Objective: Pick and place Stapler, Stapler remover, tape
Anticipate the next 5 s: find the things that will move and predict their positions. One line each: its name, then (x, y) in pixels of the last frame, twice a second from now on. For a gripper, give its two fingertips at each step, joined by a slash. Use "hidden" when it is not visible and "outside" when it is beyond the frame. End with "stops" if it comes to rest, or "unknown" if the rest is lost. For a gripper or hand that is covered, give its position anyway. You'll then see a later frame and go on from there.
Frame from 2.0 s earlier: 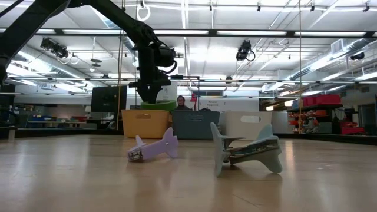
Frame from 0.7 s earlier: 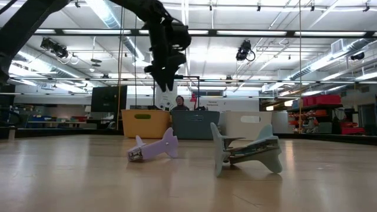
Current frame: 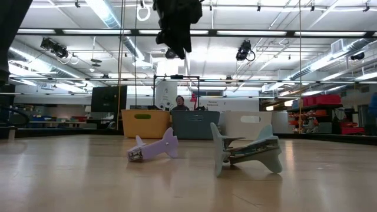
robot's left gripper: (182, 58)/(187, 52) (181, 40)/(190, 29) (165, 13)/outside outside outside outside outside outside outside outside (39, 37)/(6, 20)

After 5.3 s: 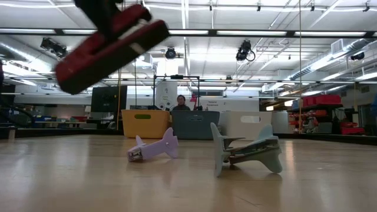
red stapler: (110, 51) (153, 56) (188, 63) (192, 79) (196, 94) (199, 105) (201, 107) (201, 111) (199, 119) stops
robot's left gripper: (118, 48)/(109, 38) (177, 53)/(181, 45) (193, 60)/(197, 52) (200, 91)/(205, 83) (196, 101)/(201, 94) (193, 103)/(200, 96) (192, 106)/(202, 94) (195, 86)/(204, 74) (195, 86)/(204, 74) (187, 96)/(198, 85) (187, 98)/(198, 89)

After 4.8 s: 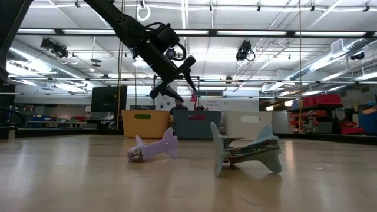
robot's left gripper: (184, 100)/(196, 90) (196, 81)/(206, 69) (197, 46)/(204, 31) (190, 39)/(198, 18) (167, 30)/outside (148, 50)/(162, 18) (131, 84)/(156, 58) (126, 118)/(156, 101) (126, 124)/(153, 110) (125, 130)/(152, 119) (126, 140)/(150, 132)

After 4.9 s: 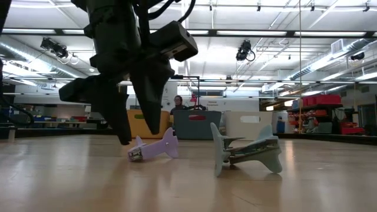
small lavender stapler: (154, 148) (154, 148) (154, 148) (161, 143) (167, 139) (174, 134) (224, 55) (230, 26) hidden hidden hidden
robot's left gripper: (127, 140)/(152, 131) (123, 144)/(146, 137) (128, 145)/(147, 138) (134, 142)/(141, 140) (138, 141)/(139, 141) (161, 124)/(161, 124) (210, 57)/(210, 57) (219, 30)/(219, 29) (222, 15)/(222, 15) outside outside

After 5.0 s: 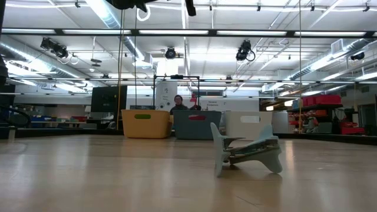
small lavender stapler: hidden hidden hidden hidden hidden hidden (237, 19) (237, 41) (237, 70) (235, 97) (232, 114)
robot's left gripper: outside outside outside outside outside outside outside outside outside (186, 22)/(186, 22) (184, 26)/(184, 26)
robot's right gripper: outside outside outside outside outside outside (239, 0)/(239, 0) (237, 38)/(237, 38) (237, 64)/(237, 64) (236, 96)/(236, 96) (232, 110)/(232, 110)

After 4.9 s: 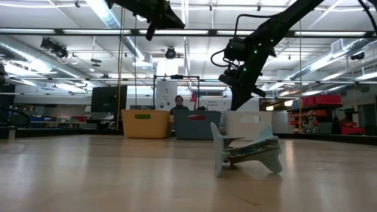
robot's left gripper: (184, 26)/(184, 26) (184, 26)/(184, 26) (185, 26)/(185, 25) (191, 14)/(191, 14) outside outside outside outside outside (226, 46)/(174, 47) (233, 119)/(182, 135)
robot's right gripper: (233, 110)/(233, 110) (234, 111)/(236, 111) (228, 99)/(237, 102) (234, 58)/(239, 63) (242, 27)/(243, 34) outside/(251, 9) outside/(254, 0) outside outside outside outside

